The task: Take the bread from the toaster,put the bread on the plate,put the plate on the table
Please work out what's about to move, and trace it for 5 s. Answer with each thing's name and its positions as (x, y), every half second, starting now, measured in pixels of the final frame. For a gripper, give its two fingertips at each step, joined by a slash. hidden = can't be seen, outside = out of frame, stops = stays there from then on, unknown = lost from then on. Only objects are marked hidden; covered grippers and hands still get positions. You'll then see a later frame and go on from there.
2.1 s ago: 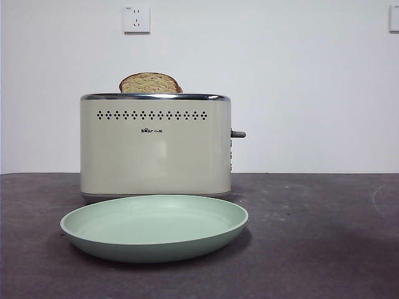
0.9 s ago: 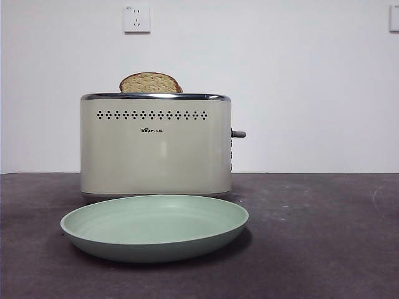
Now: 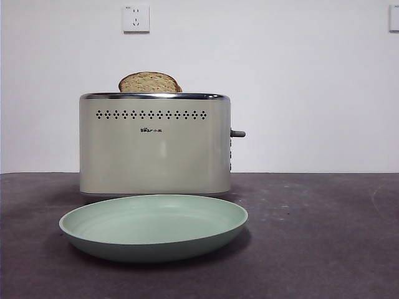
slice of bread: (150, 107) (150, 107) (150, 107) (145, 84) (132, 5) hidden hidden (64, 3) (36, 0) hidden (142, 22)
light green plate: (155, 227) (155, 227) (155, 227) (155, 227) (155, 227) (155, 227) (155, 227) (155, 227) (157, 227) (148, 194) (168, 134)
left gripper: outside (144, 53)/(125, 57) (158, 85)/(145, 82) (152, 95)/(148, 93) outside outside outside outside outside outside outside
right gripper: outside outside outside outside outside (313, 32)/(321, 42) (286, 90)/(316, 121) (245, 148)/(279, 178) (236, 210)/(252, 222) (228, 195)/(235, 199) (247, 138)/(252, 141)

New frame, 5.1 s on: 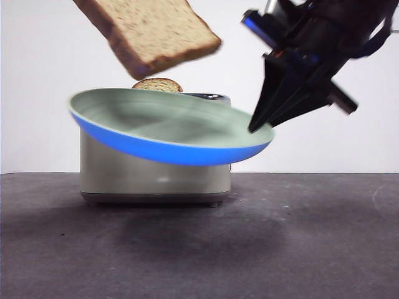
slice of bread: (142, 22) (174, 91) (183, 134) (223, 143) (286, 148) (287, 212) (290, 221) stops
light green plate: (171, 126) (186, 131) (192, 147) (231, 152) (289, 152) (291, 218) (294, 226) stops
left gripper: outside (160, 106)/(148, 121) (173, 94)/(138, 131) outside outside outside outside outside outside outside outside
right gripper: (250, 131)/(255, 134) (265, 127)/(269, 129) (269, 128)/(273, 131) (303, 134)/(307, 137) (354, 143)/(360, 146) (352, 205)/(357, 209) (352, 218)/(359, 223) (334, 180)/(384, 199) (349, 81)/(387, 98) (378, 9)/(382, 12) outside

